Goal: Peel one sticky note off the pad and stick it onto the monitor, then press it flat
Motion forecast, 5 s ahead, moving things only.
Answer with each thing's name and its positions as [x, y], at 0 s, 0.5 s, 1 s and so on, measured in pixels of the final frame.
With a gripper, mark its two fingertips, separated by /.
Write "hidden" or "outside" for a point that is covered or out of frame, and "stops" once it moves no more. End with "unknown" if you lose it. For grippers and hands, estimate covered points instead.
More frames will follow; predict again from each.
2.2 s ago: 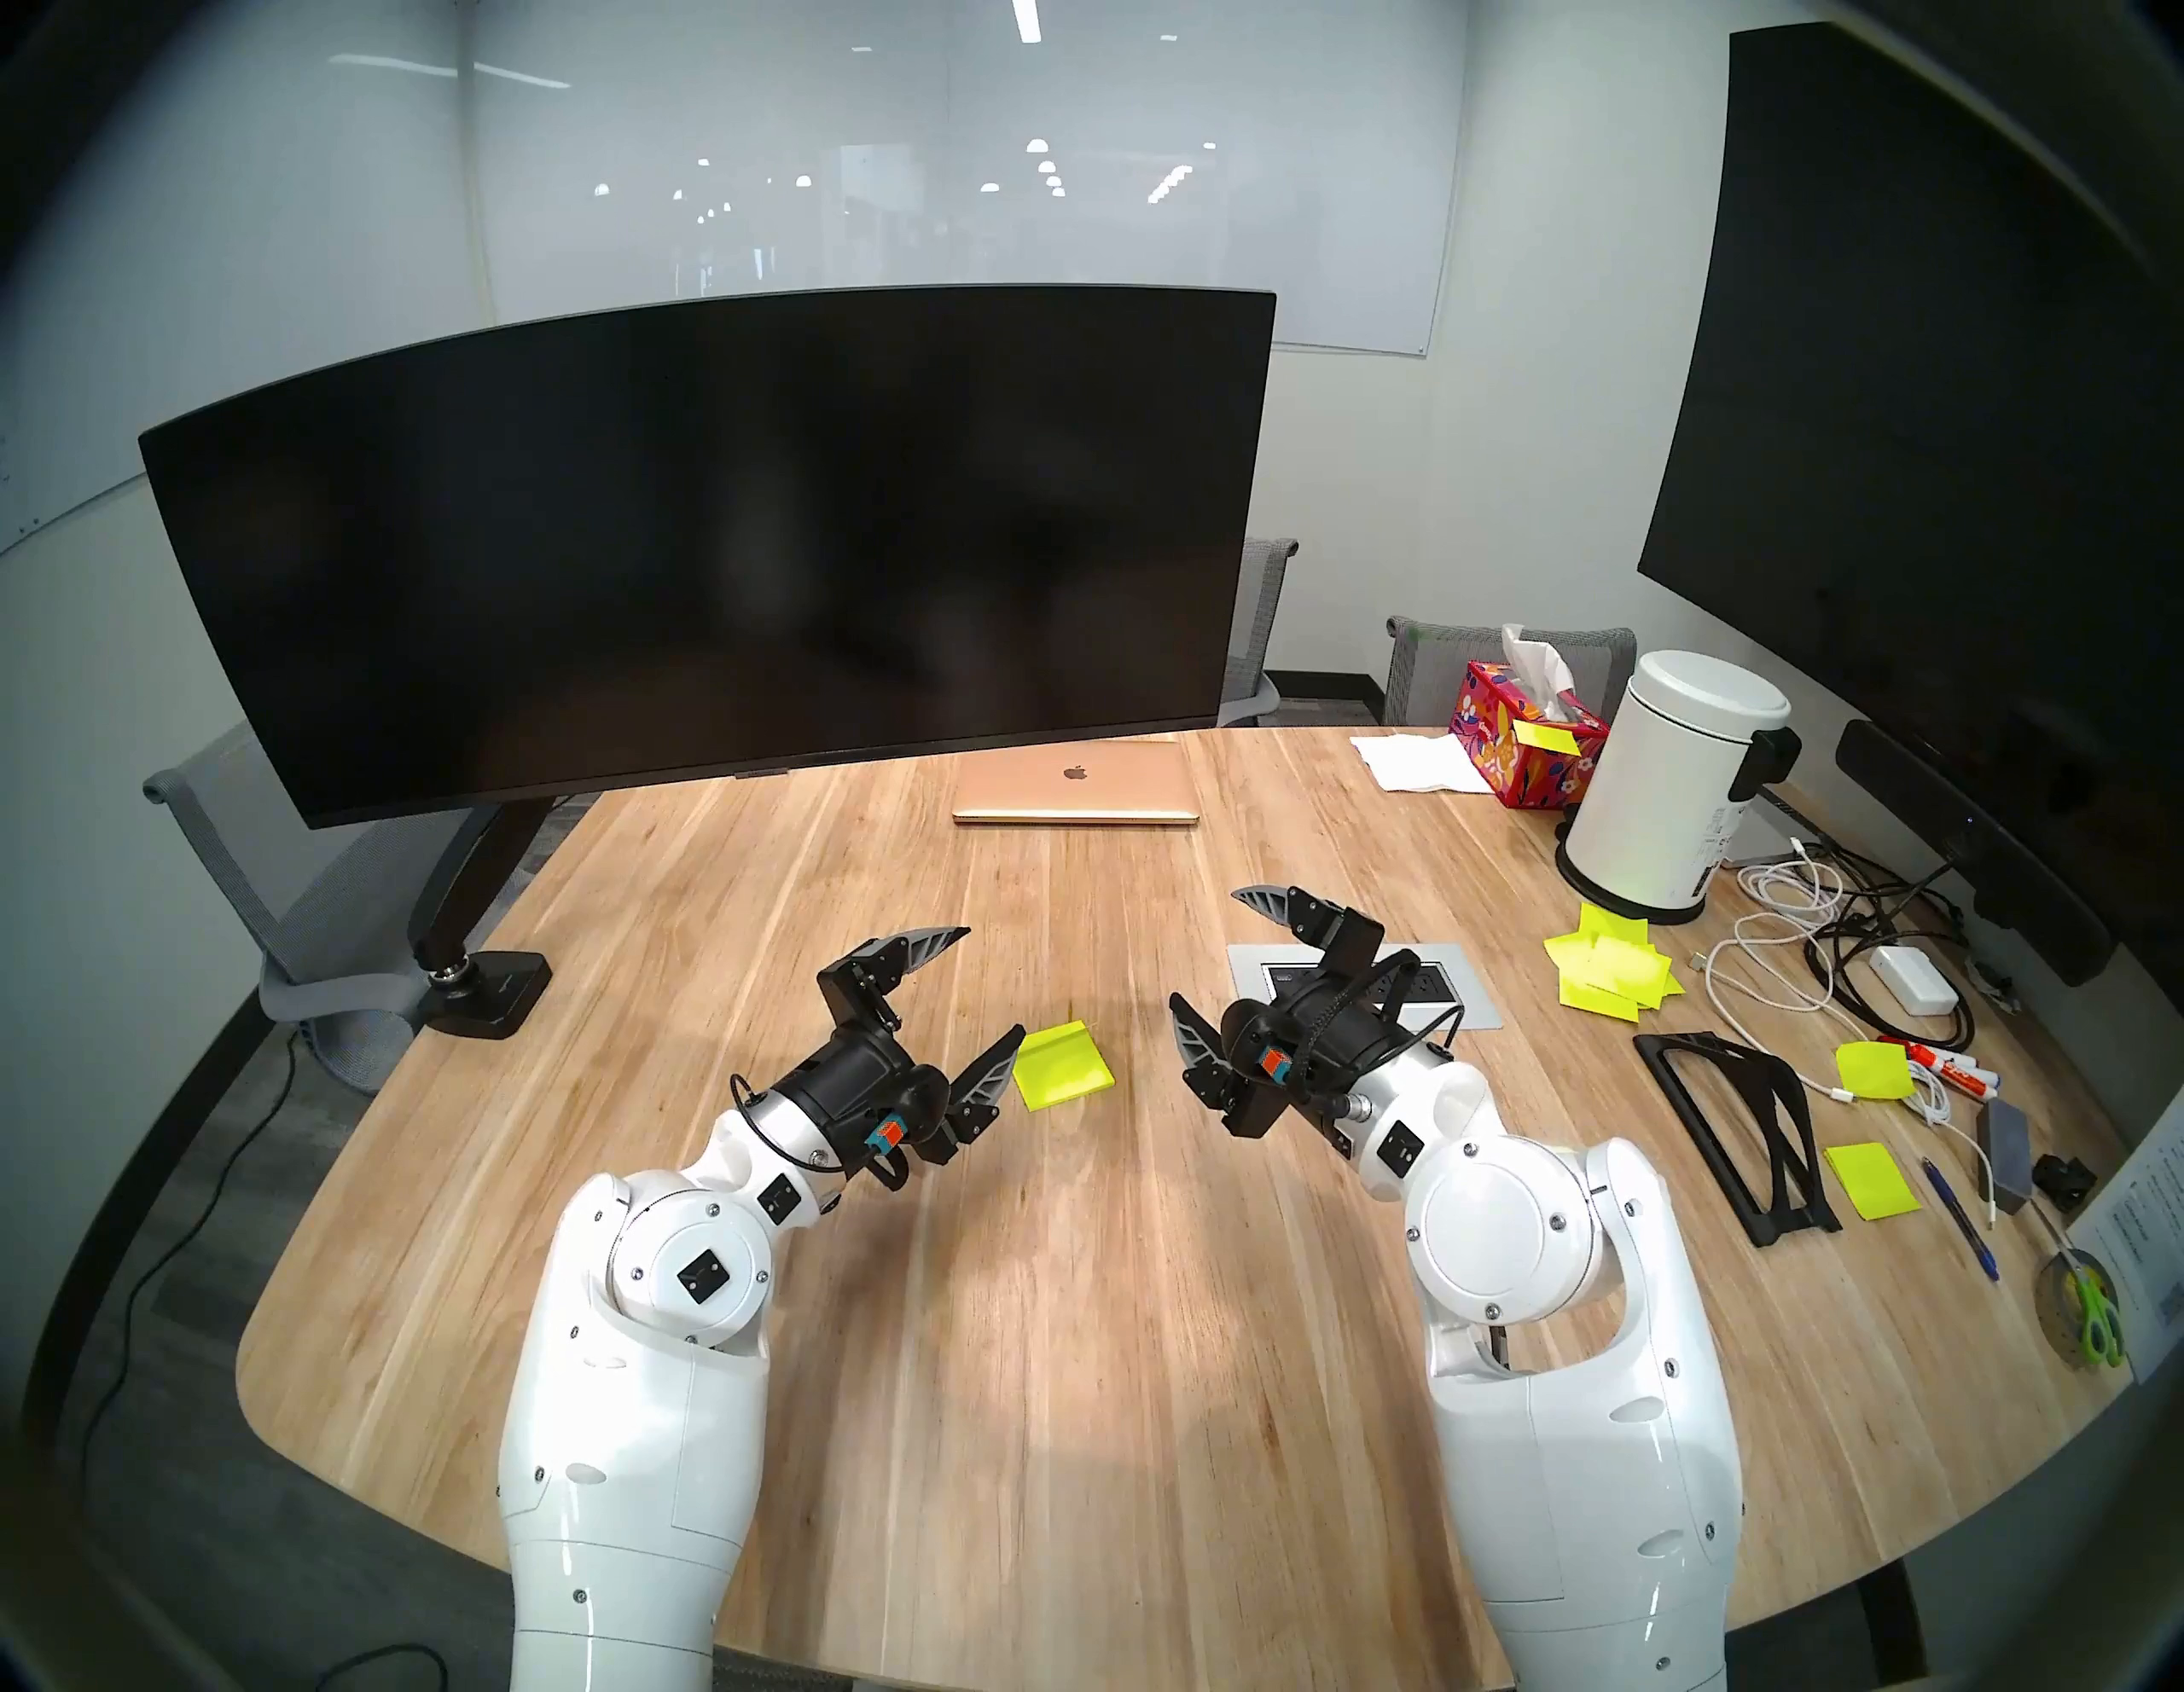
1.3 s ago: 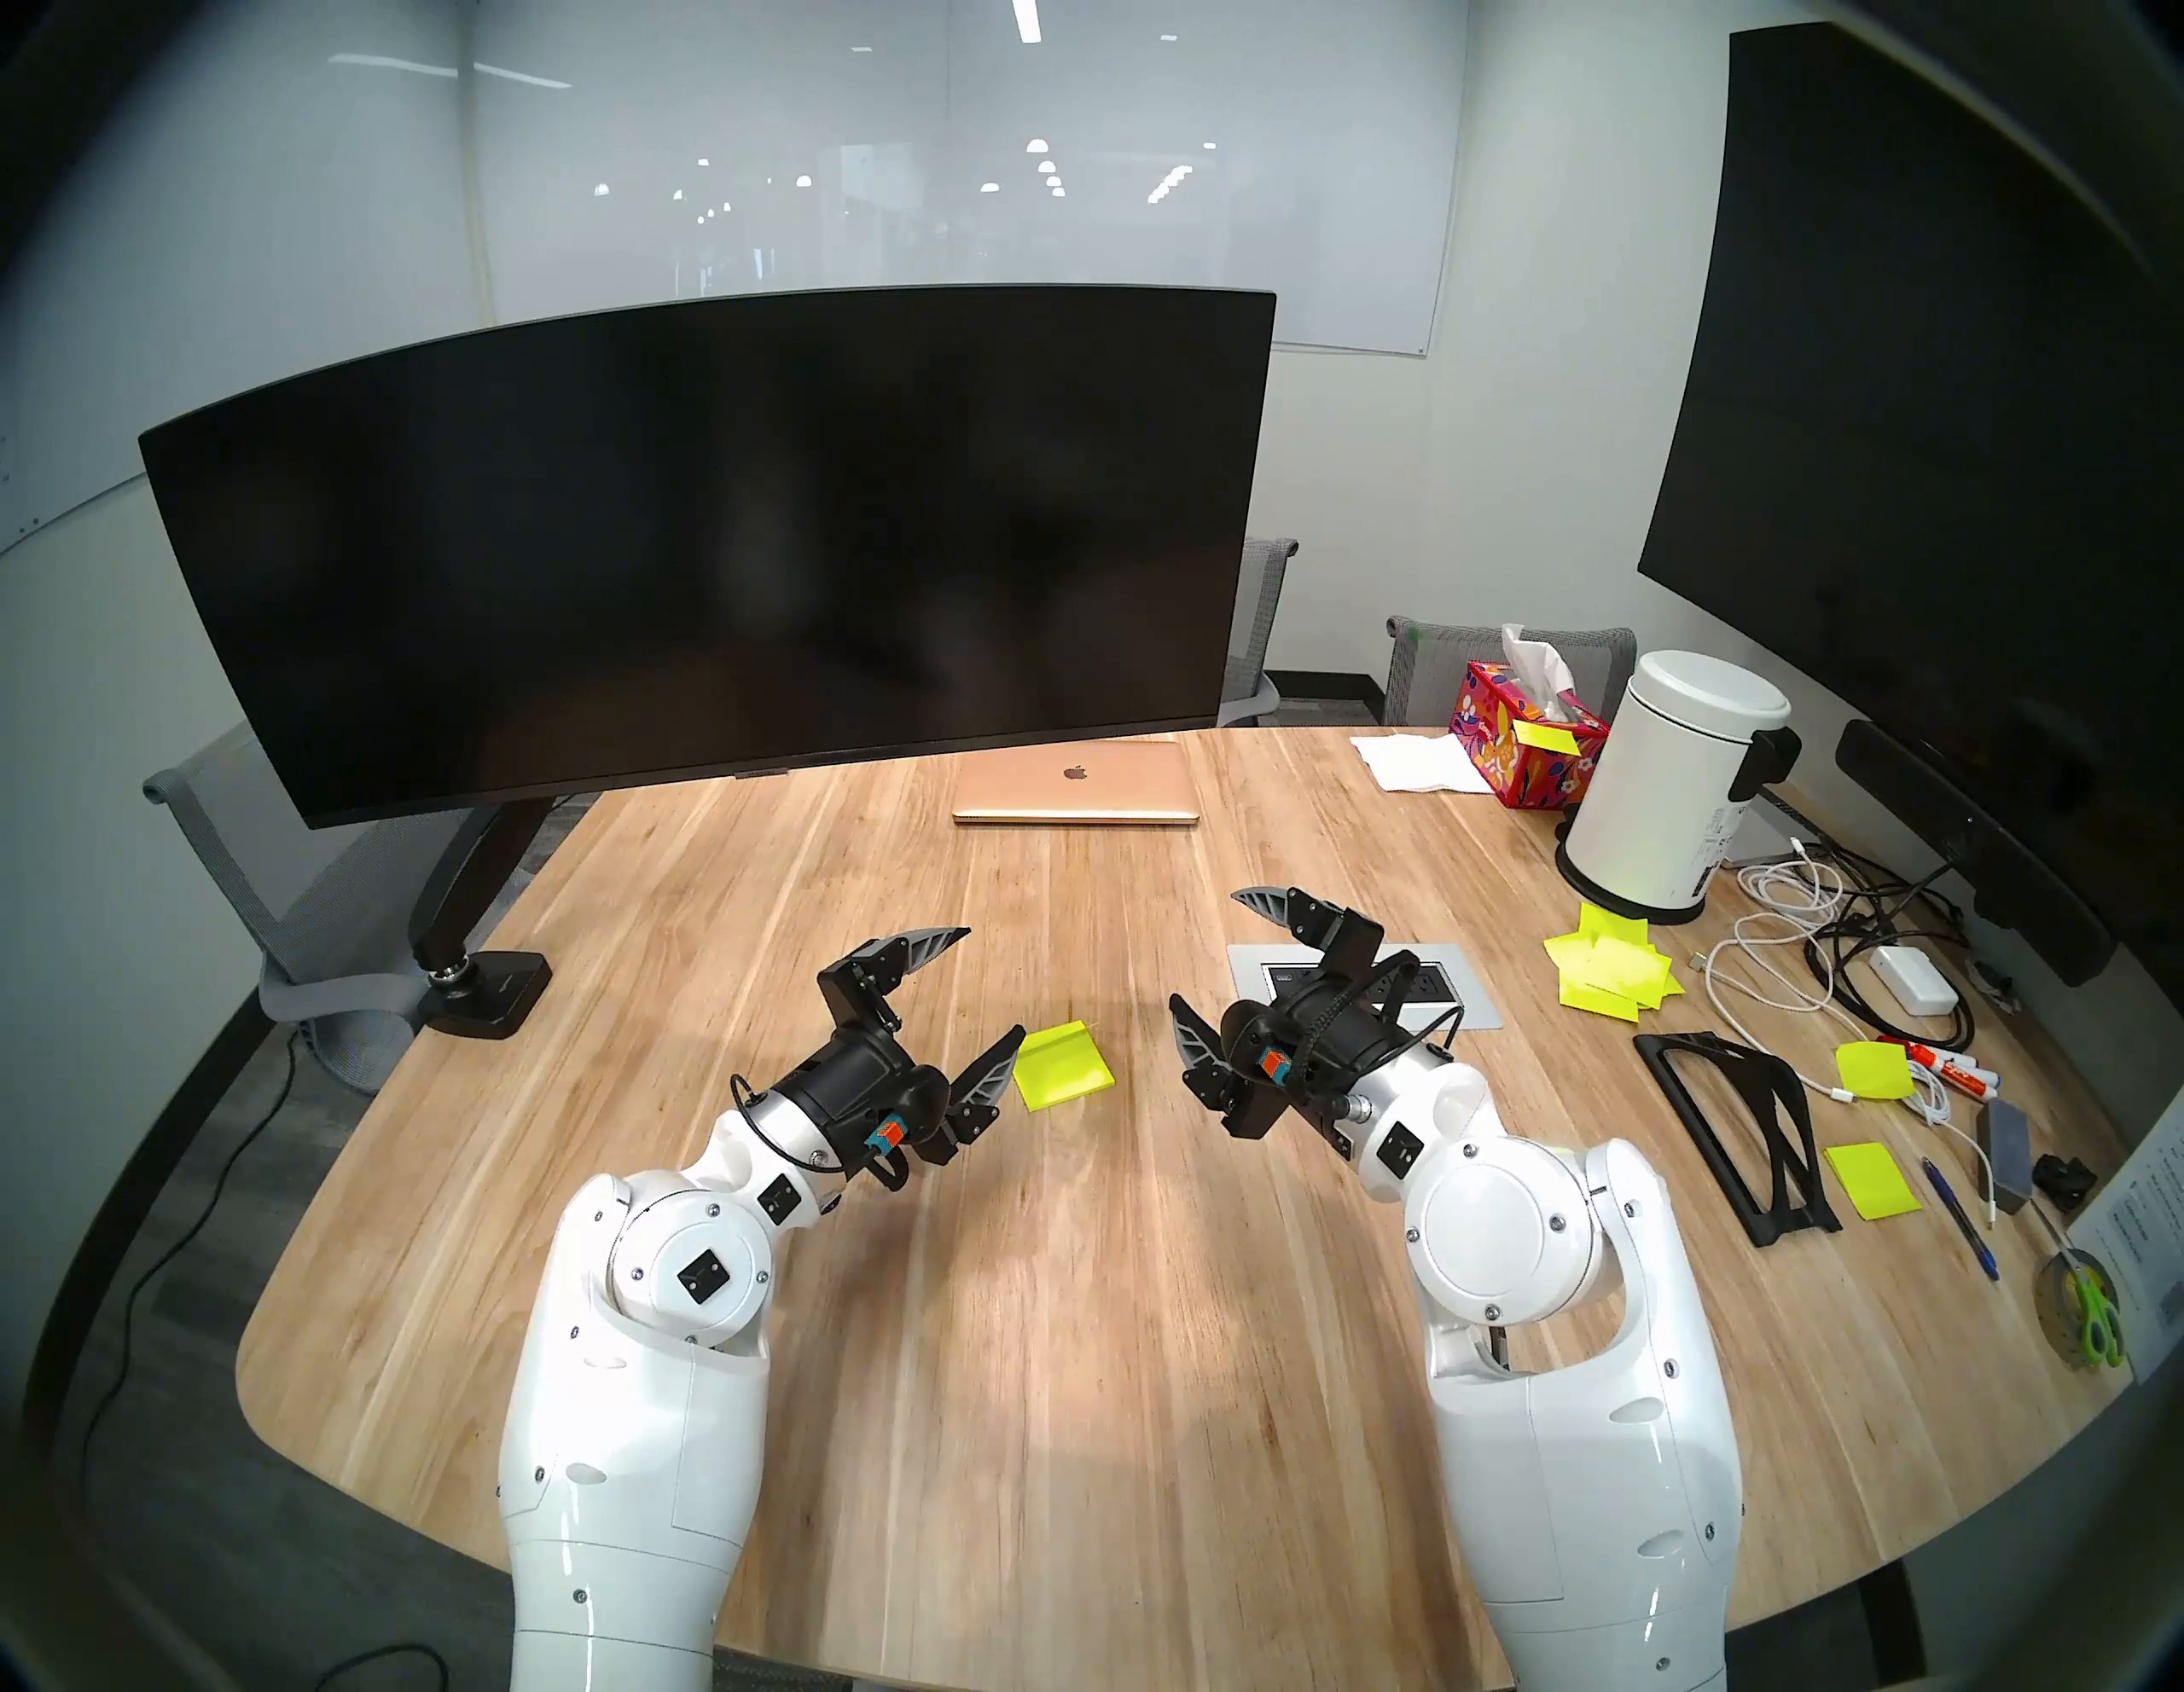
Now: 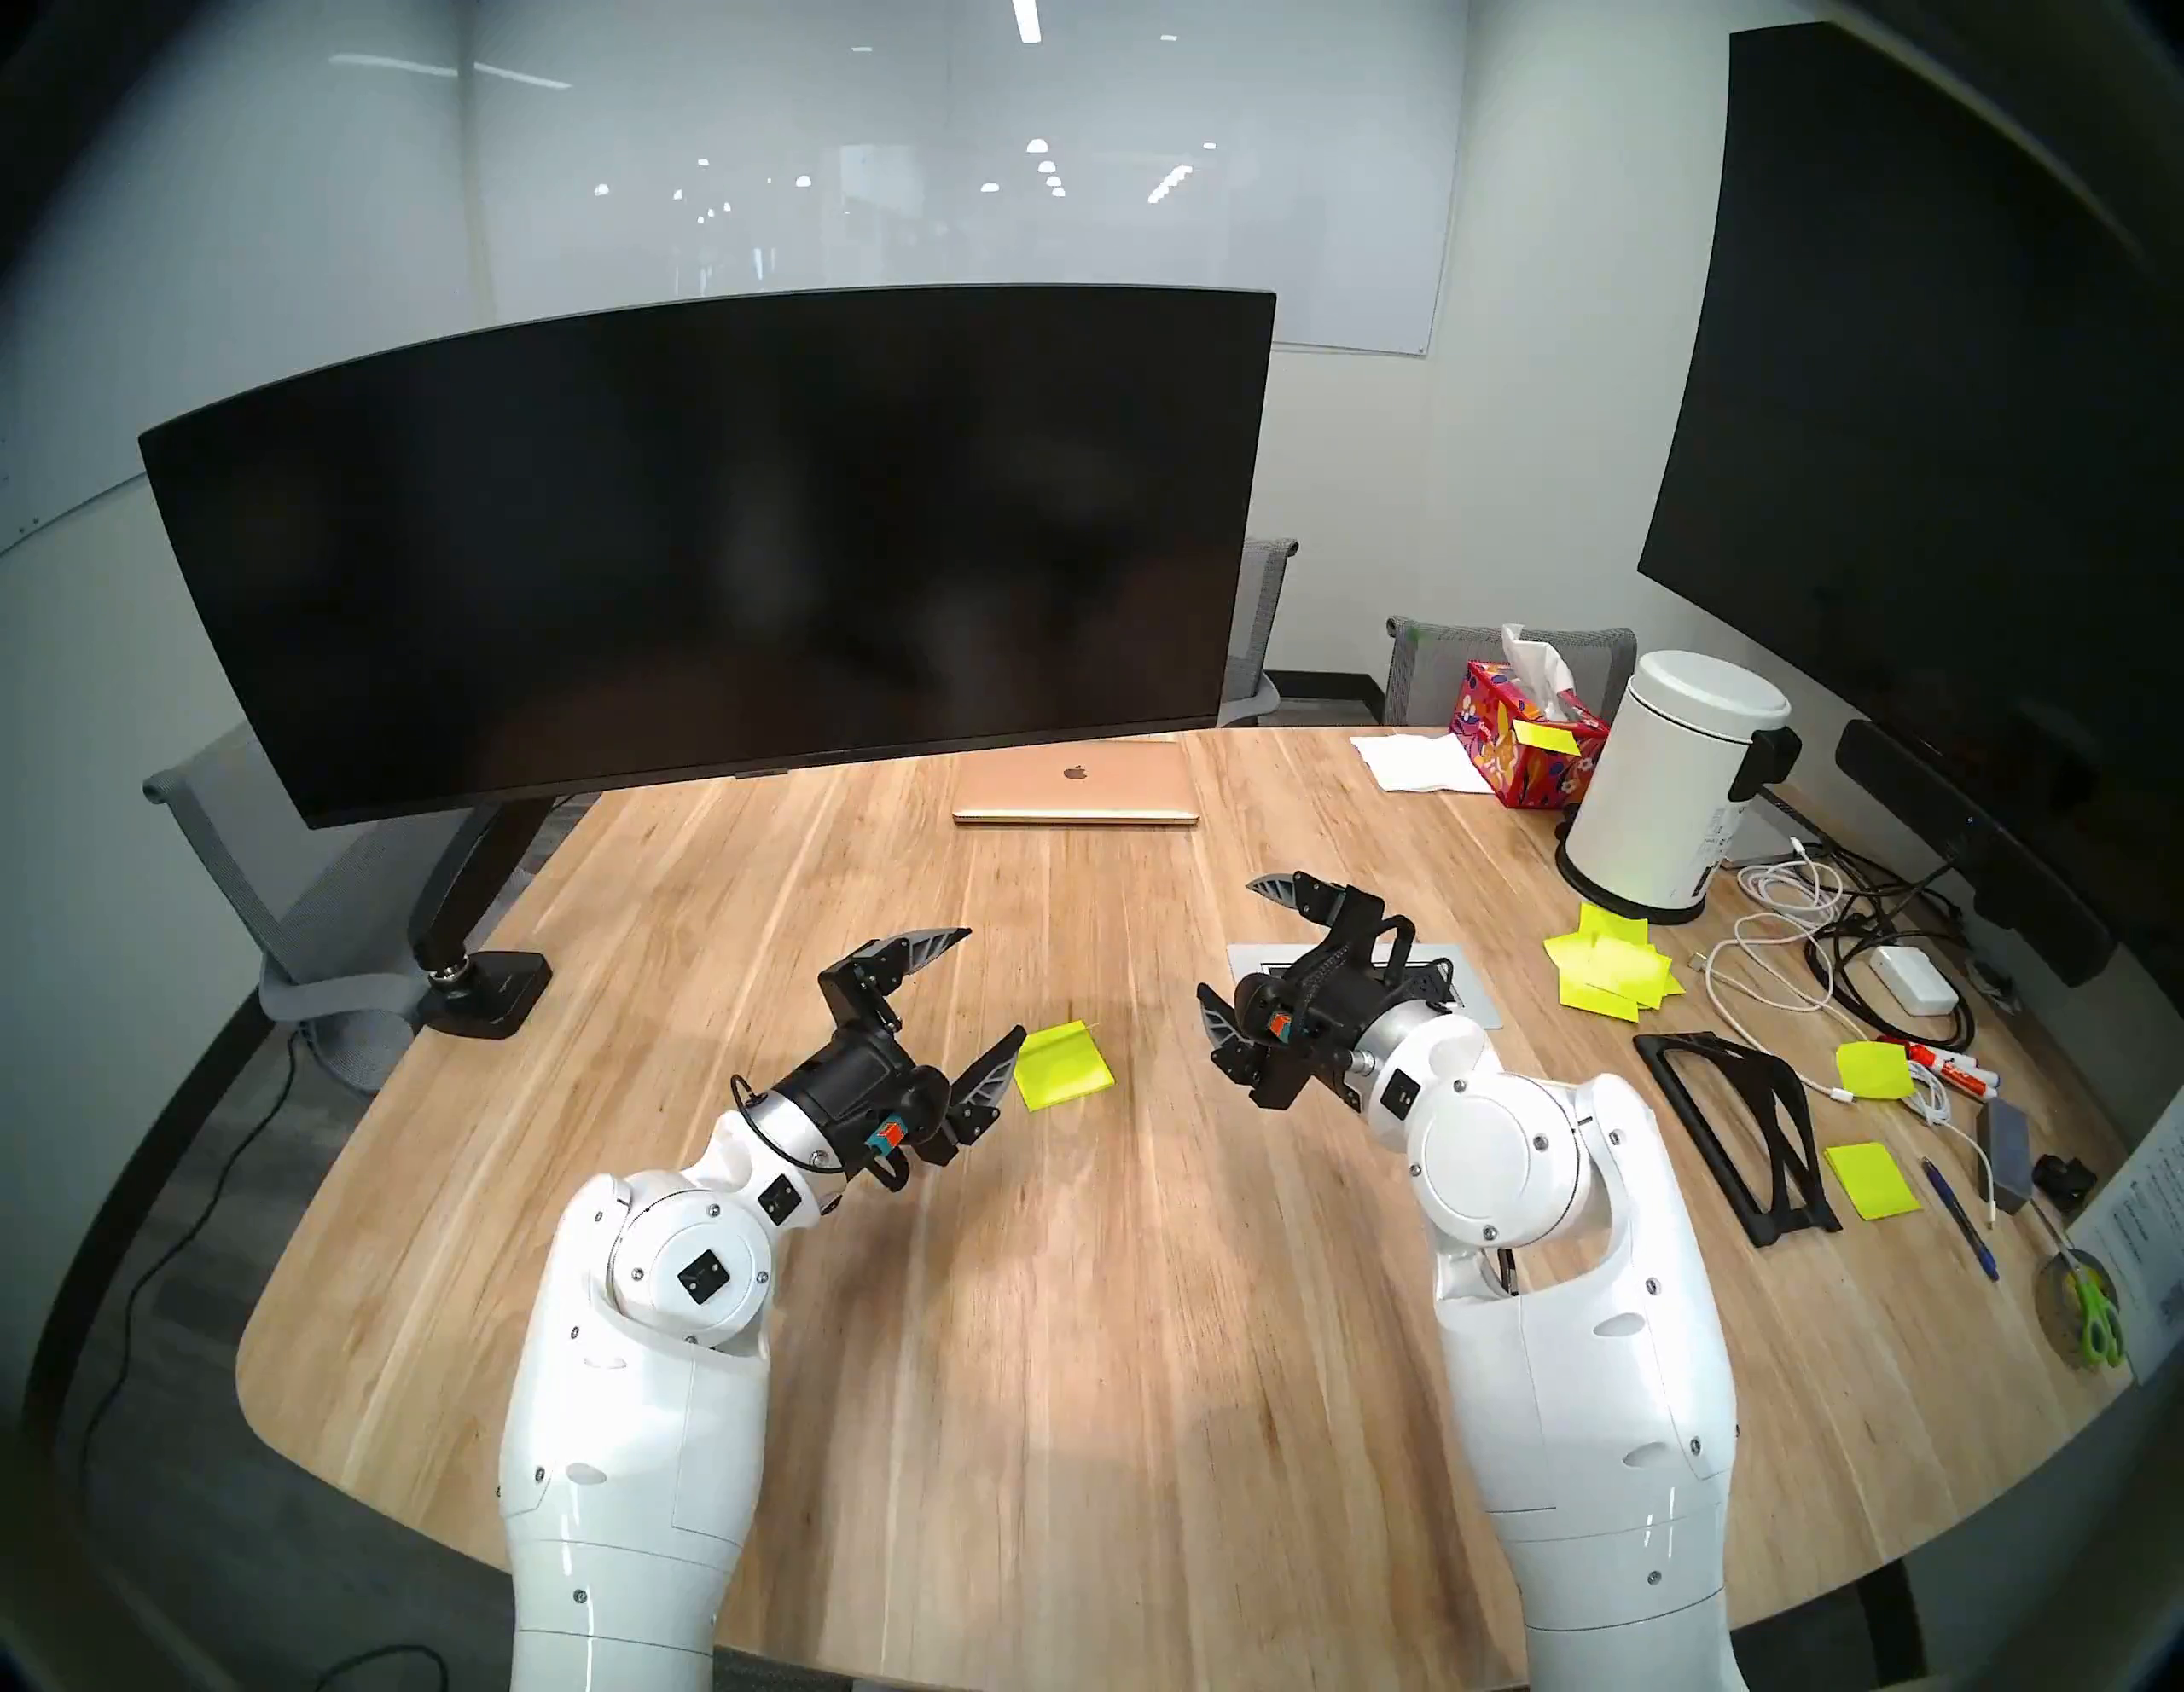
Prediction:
robot's left gripper: [974, 930]/[1022, 1023] [948, 950]/[994, 1046] [913, 947]/[958, 1042] stops
robot's right gripper: [1251, 887]/[1206, 984] [1262, 886]/[1216, 984] [1248, 897]/[1203, 996] [1183, 916]/[1150, 1019] [1162, 934]/[1137, 1037] [1149, 928]/[1129, 1032] [1143, 929]/[1126, 1030] [1141, 917]/[1130, 1016] [1131, 930]/[1129, 1030] [1114, 951]/[1120, 1052] [1103, 974]/[1111, 1056]

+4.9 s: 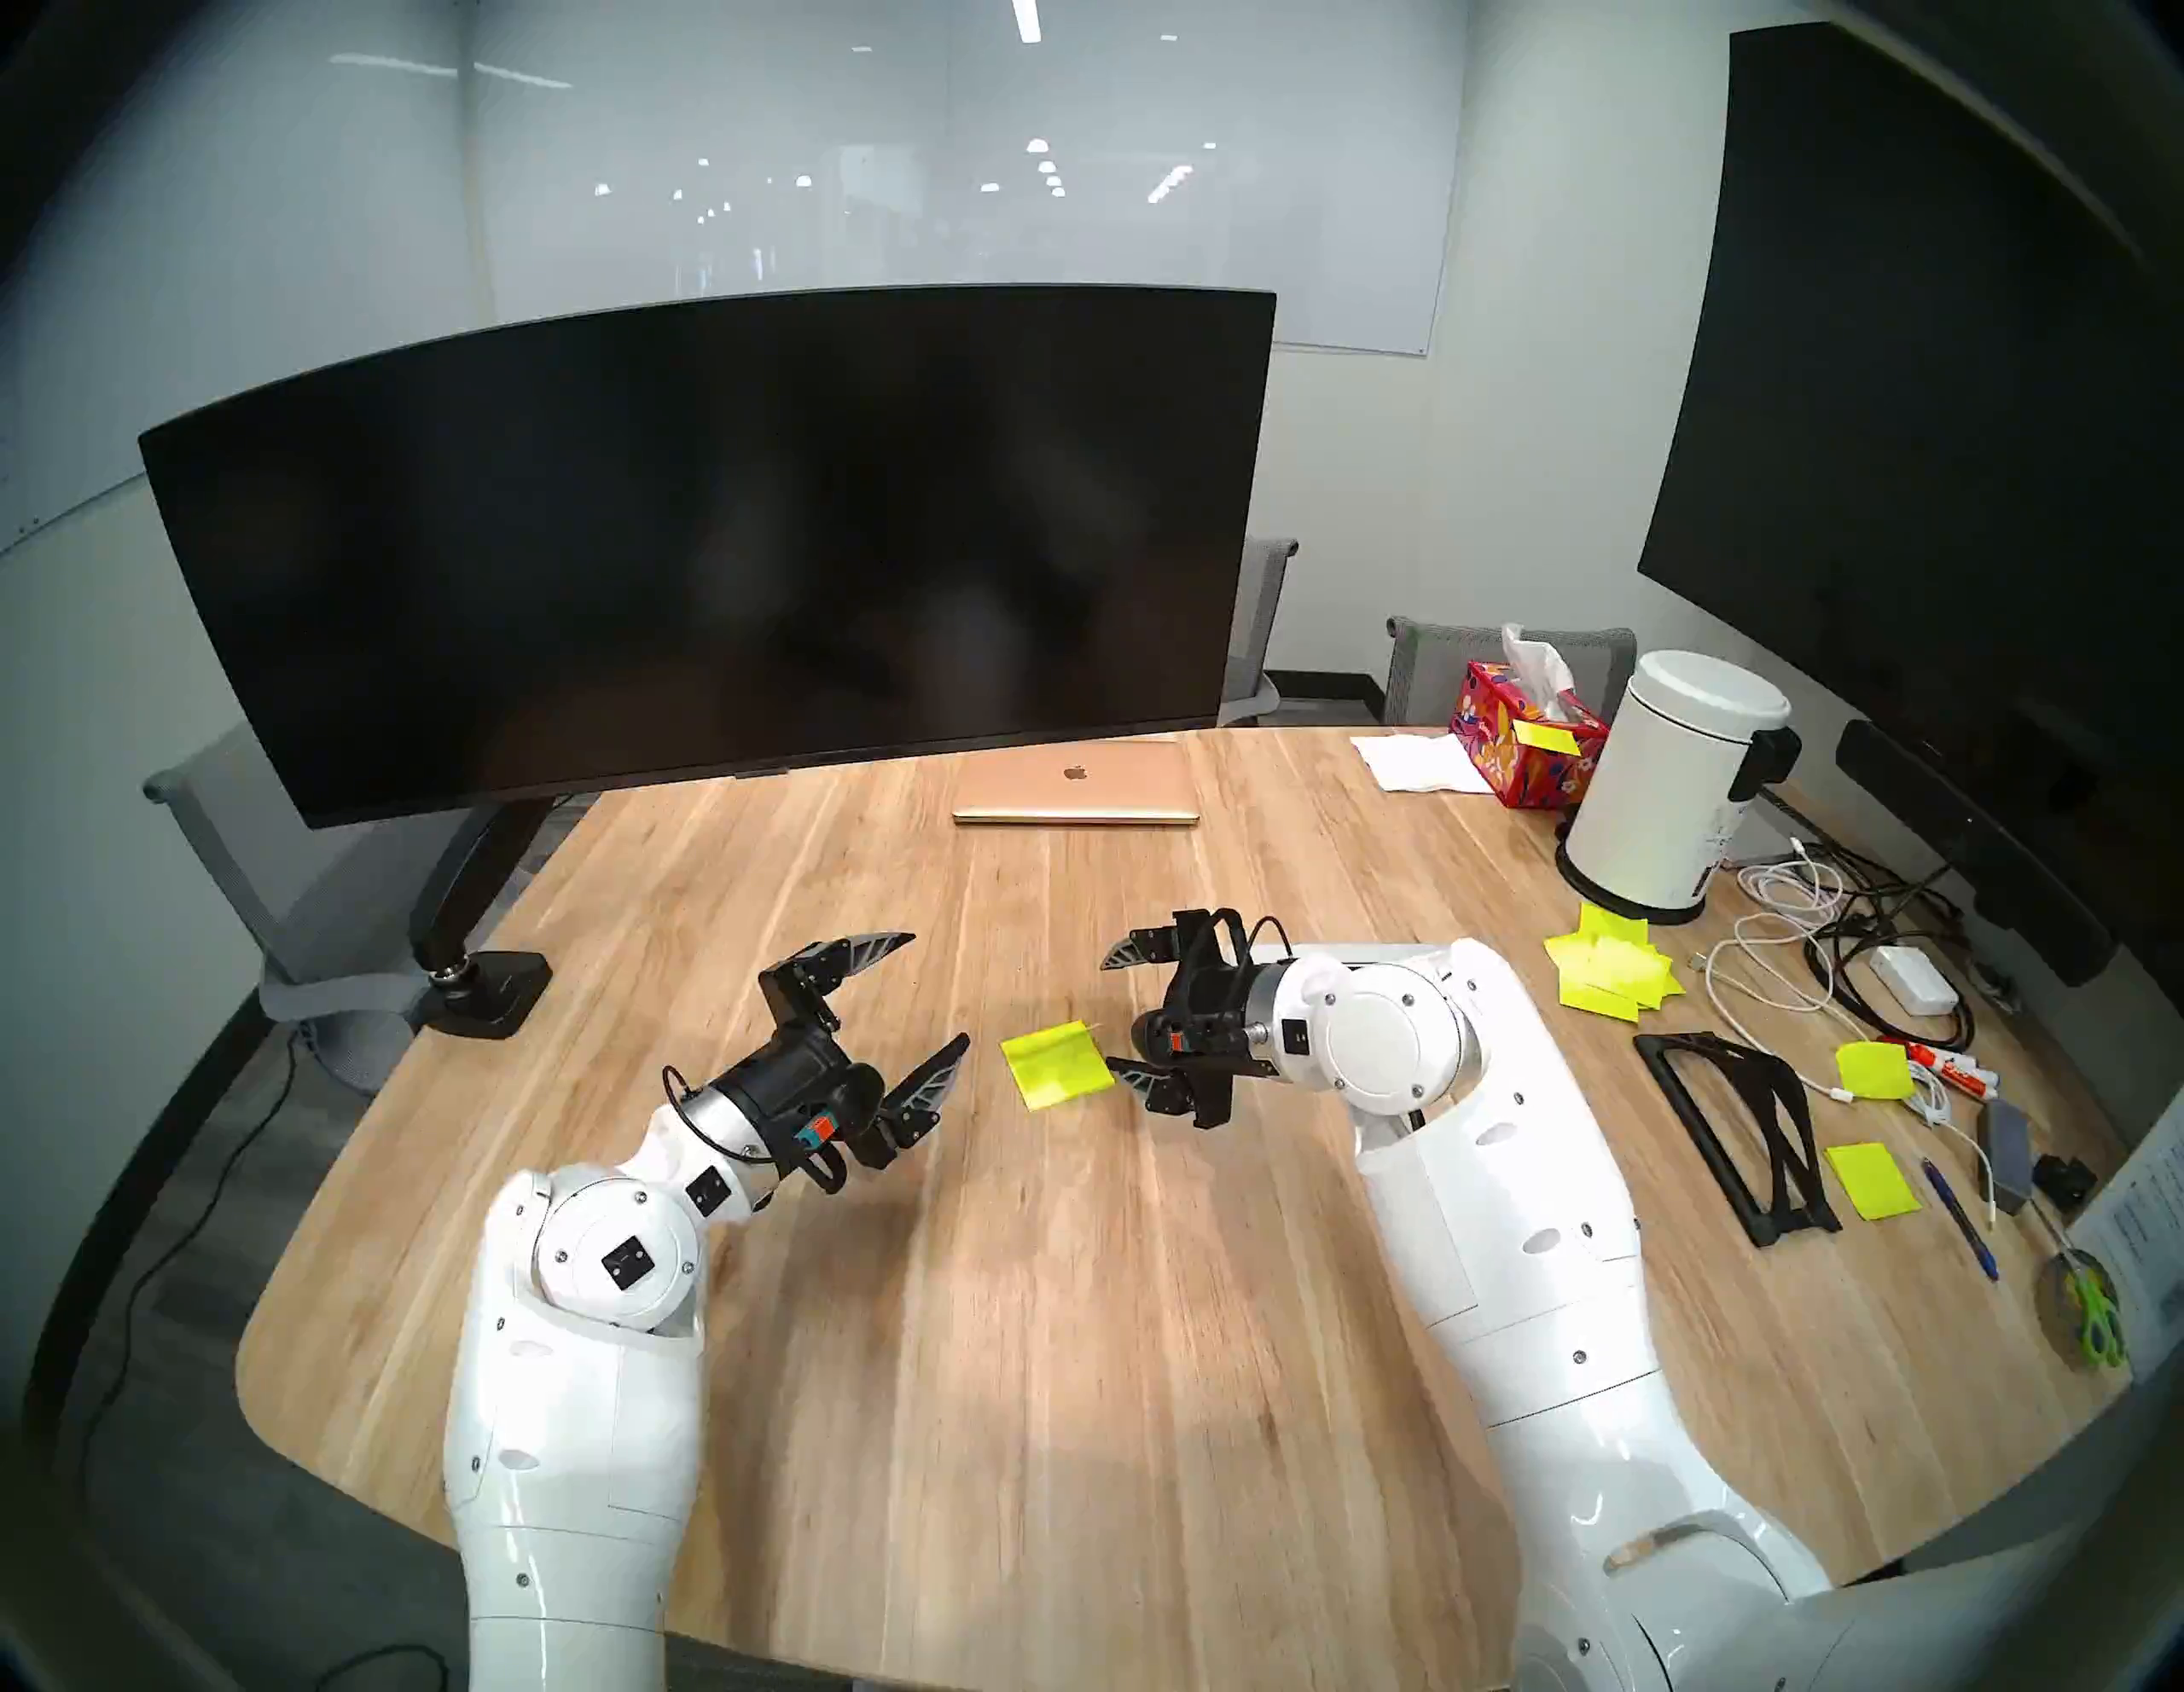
robot's right gripper: [1104, 969]/[1112, 1054] [1097, 989]/[1106, 1063] [1086, 985]/[1096, 1055] [1077, 986]/[1087, 1051] [1069, 981]/[1078, 1044] [1068, 977]/[1077, 1042] [1068, 983]/[1077, 1049] [1062, 990]/[1071, 1056] [1062, 998]/[1069, 1050] [1073, 1017]/[1073, 1022] [1078, 1022]/[1078, 1025]

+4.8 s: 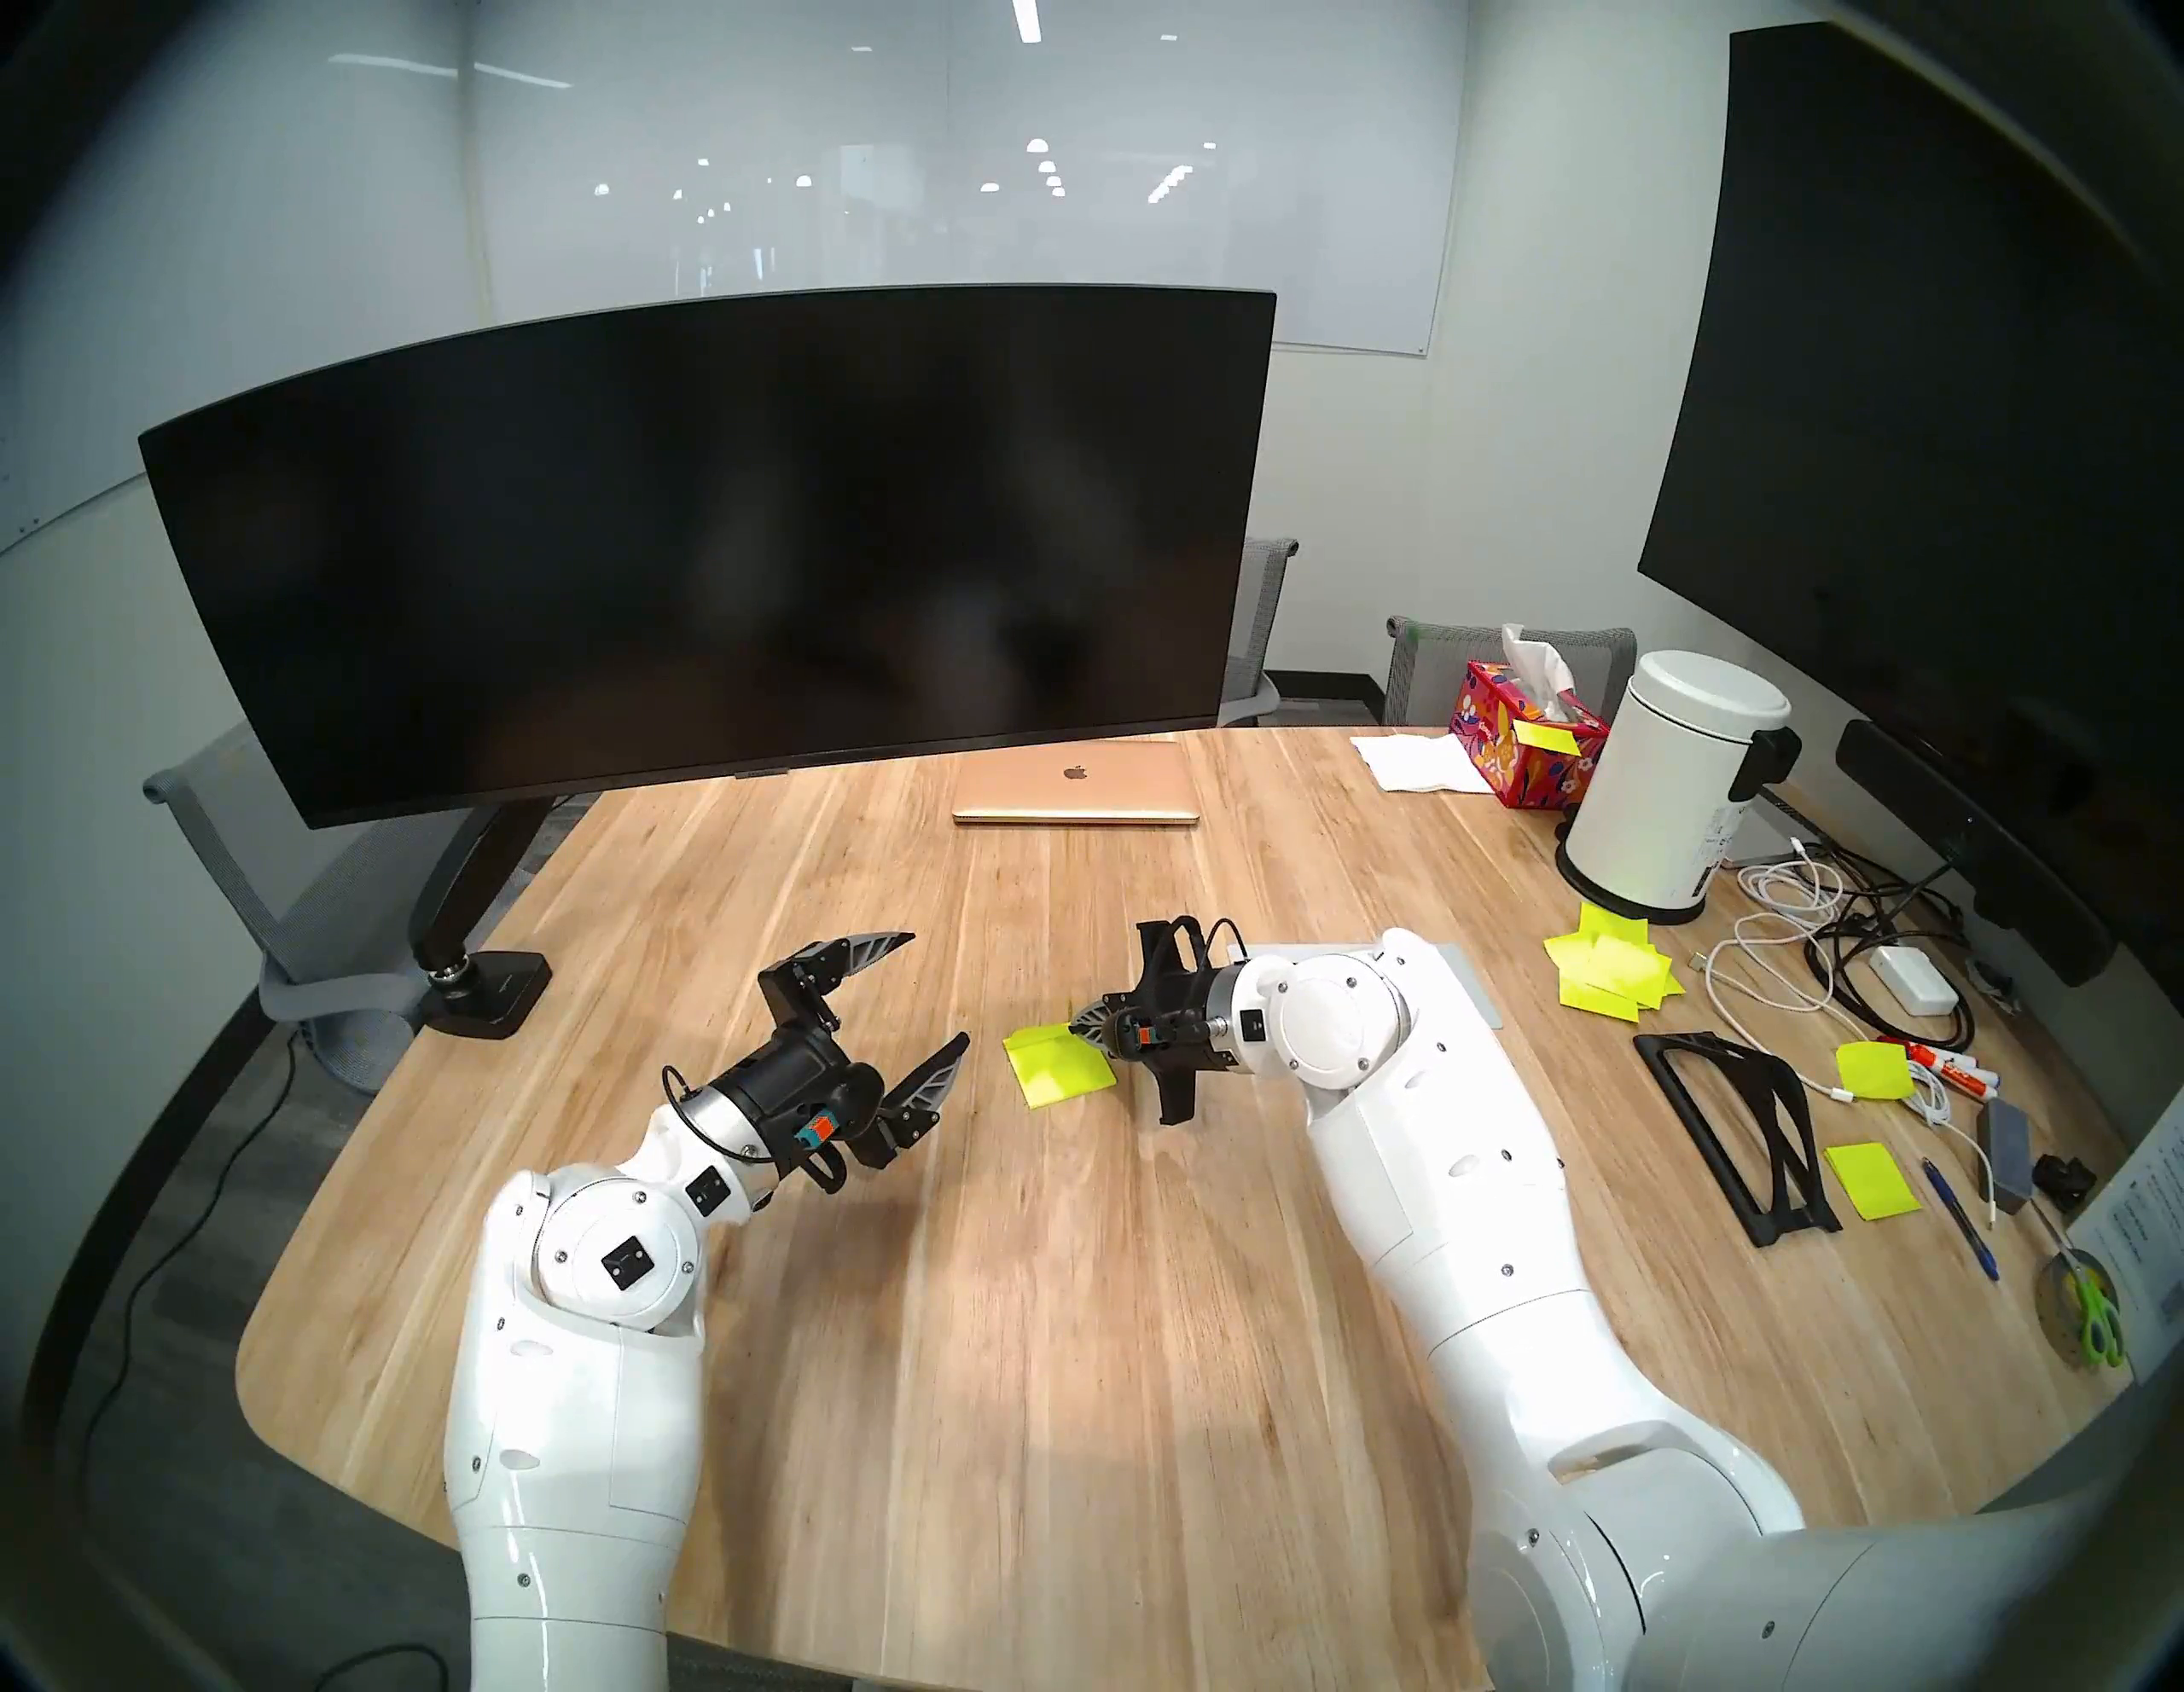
robot's left gripper: [917, 935]/[965, 1029] [920, 936]/[967, 1031] [957, 993]/[959, 999] [975, 1039]/[976, 1043] [960, 1054]/[961, 1057] [979, 1034]/[979, 1038] [984, 1053]/[985, 1057] [992, 1085]/[993, 1089] [1007, 1065]/[1008, 1069] stops

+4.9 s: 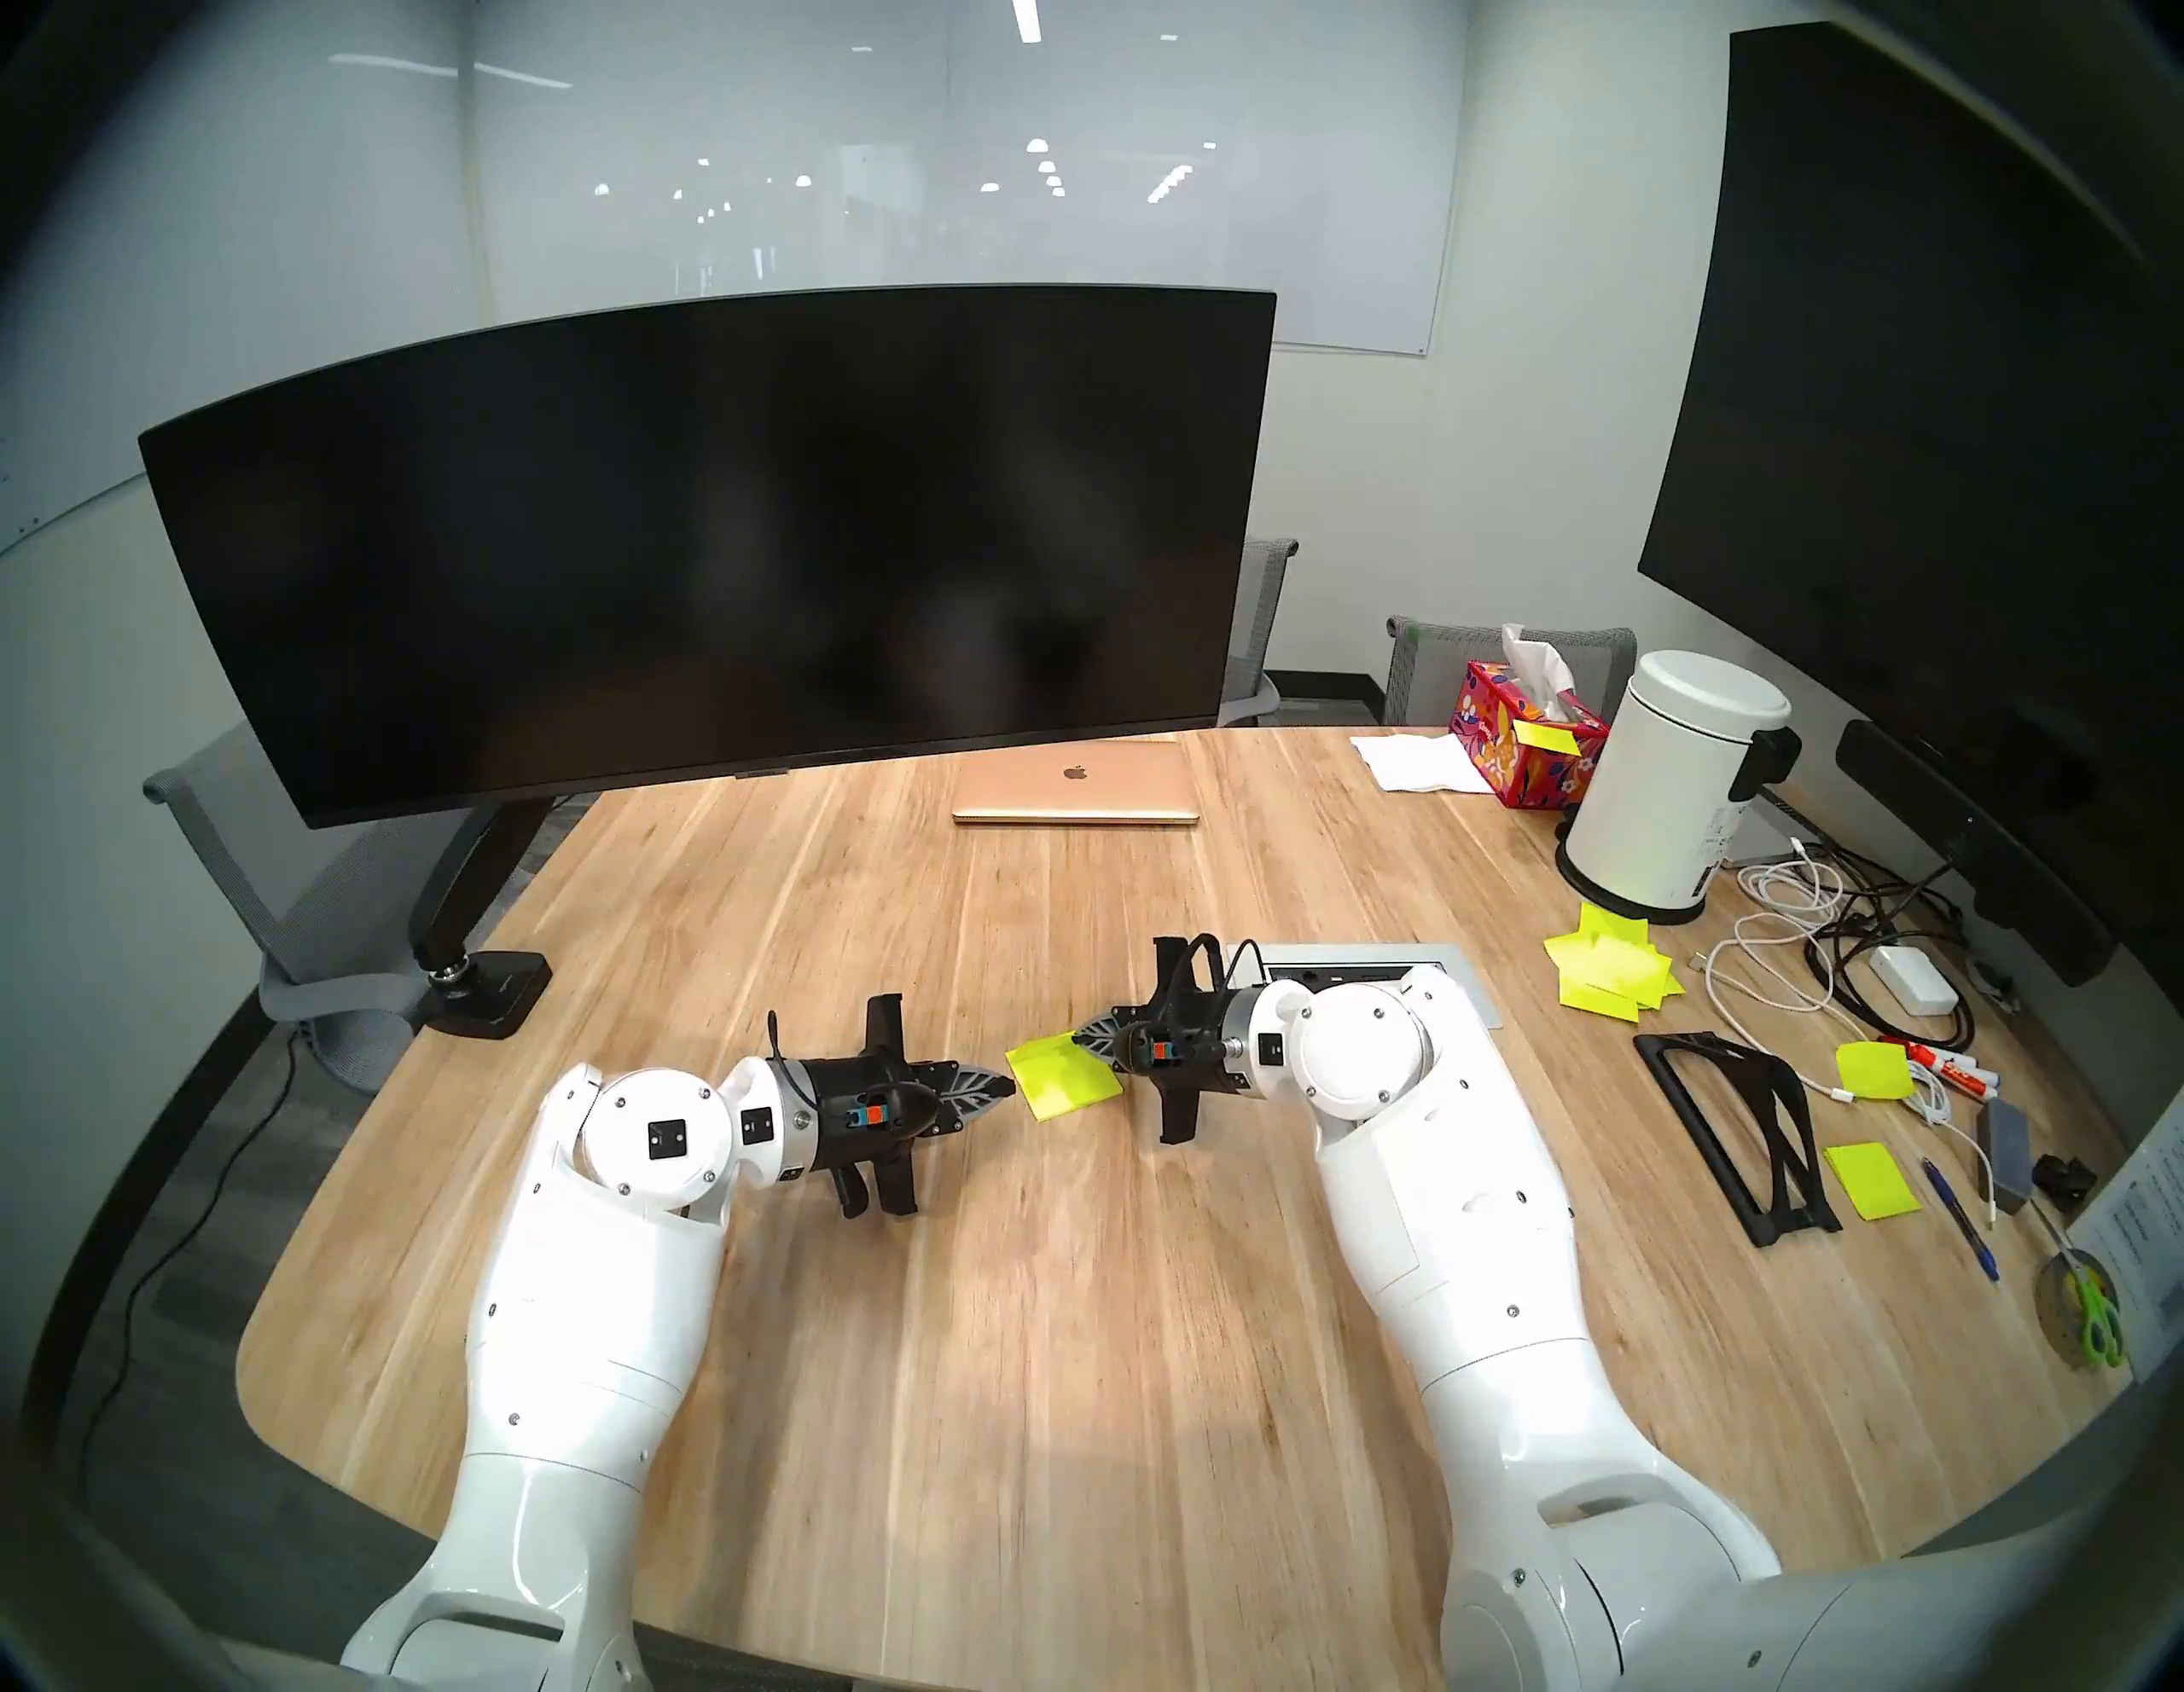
yellow sticky note: [1065, 1075] [1061, 1075] [1068, 1075] [1064, 1076] [1061, 1077] [1061, 1071] [1051, 1020] [1048, 904] [1051, 911] [1054, 911] [1075, 877]
robot's left gripper: [1012, 1080]/[1013, 1084] [1020, 1071]/[1020, 1075] [1034, 1066]/[1034, 1070] [1041, 1077]/[1041, 1080] [1041, 1086]/[1041, 1090] [1051, 1098]/[1051, 1101] [1047, 1100]/[1047, 1103] [1047, 1098]/[1047, 1102] [1020, 1053]/[1020, 1057] [964, 993]/[965, 996] [936, 957]/[939, 963]
robot's right gripper: [1079, 1031]/[1080, 1035] [1076, 1031]/[1077, 1035] [1080, 1027]/[1080, 1031] [1074, 1026]/[1074, 1030] [1070, 1027]/[1070, 1031] [1072, 1029]/[1072, 1033] [1083, 999]/[1082, 1003] [1081, 920]/[1081, 924] [1085, 925]/[1085, 929] [1086, 924]/[1086, 928] [1096, 906]/[1095, 909]

